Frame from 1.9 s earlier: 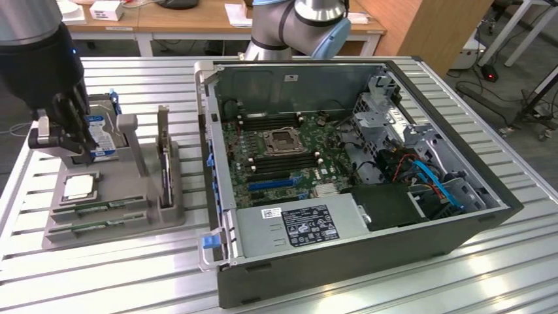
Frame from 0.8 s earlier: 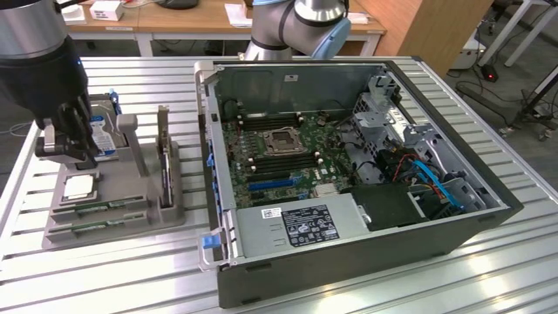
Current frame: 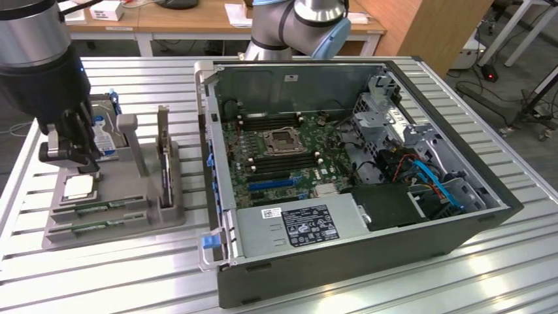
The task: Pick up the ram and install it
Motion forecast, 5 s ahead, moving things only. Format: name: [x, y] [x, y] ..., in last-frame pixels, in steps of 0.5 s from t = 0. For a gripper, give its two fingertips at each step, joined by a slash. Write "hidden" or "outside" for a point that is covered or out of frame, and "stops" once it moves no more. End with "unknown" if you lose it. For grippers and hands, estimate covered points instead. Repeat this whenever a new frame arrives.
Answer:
gripper: [92, 159]/[90, 170] [93, 162]/[91, 172] [94, 164]/[92, 174] [95, 166]/[93, 176] [97, 169]/[95, 180] [99, 173]/[97, 183] [100, 176]/[99, 186] [102, 180]/[101, 190] [104, 183]/[102, 193] [105, 185]/[104, 195] [106, 187]/[104, 197]

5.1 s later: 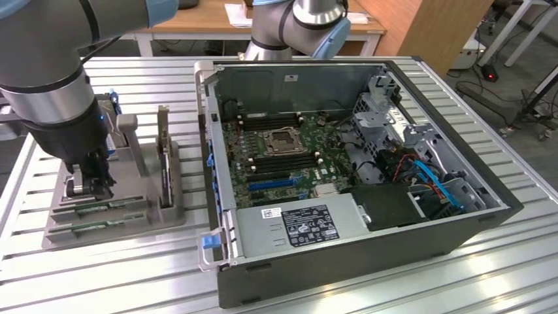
gripper: [106, 187]/[104, 197] [106, 189]/[104, 199] [104, 195]/[103, 205] [104, 197]/[103, 208] [104, 200]/[102, 211] [104, 200]/[102, 211] [104, 202]/[102, 212] [104, 204]/[103, 215] stops

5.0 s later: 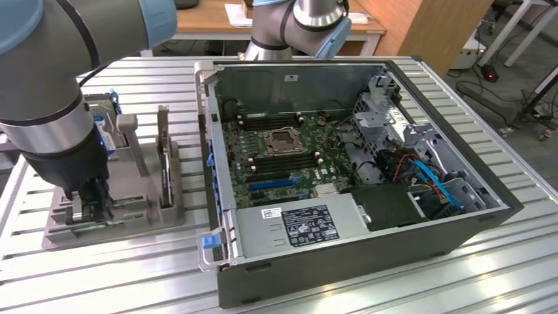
gripper: [105, 208]/[104, 219] [107, 210]/[105, 221] [108, 212]/[107, 223] [109, 214]/[108, 225] [109, 215]/[108, 226] stops

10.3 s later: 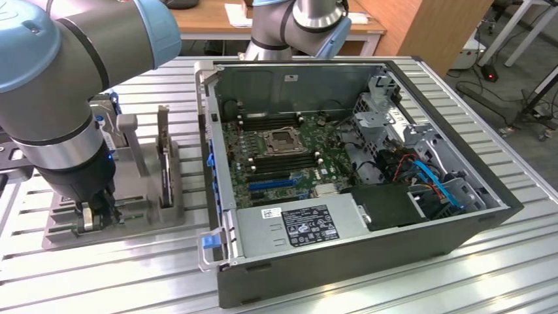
green RAM stick: [97, 225] [96, 223] [95, 220] [94, 218] [93, 215] [91, 210] [88, 206] [84, 201] [81, 195] [78, 190] [73, 184]
gripper: [111, 221]/[111, 221] [110, 219]/[110, 219] [109, 216]/[109, 217] [108, 213]/[108, 214] [107, 210]/[107, 210] [105, 206]/[105, 206] [103, 201]/[103, 201] [101, 196]/[100, 196] [98, 190]/[98, 191] [95, 184]/[95, 184] [91, 178]/[91, 178]

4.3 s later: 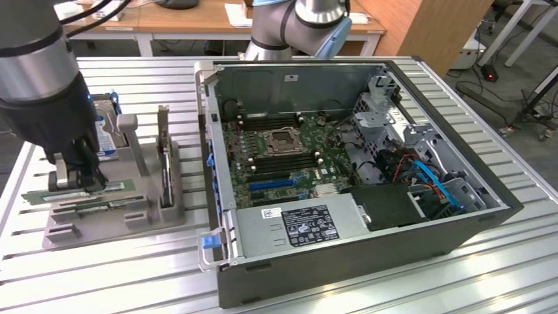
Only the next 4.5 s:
green RAM stick: [79, 192] [75, 186] [70, 180] [65, 173] [60, 167] [57, 161] [53, 155] [49, 149] [46, 143] [42, 138]
gripper: [96, 187]/[96, 187] [93, 180]/[93, 181] [89, 174]/[89, 174] [85, 167]/[85, 167] [82, 160]/[81, 160] [78, 153]/[78, 153] [74, 147]/[74, 147] [71, 141]/[71, 141] [67, 134]/[67, 134] [64, 128]/[64, 128]

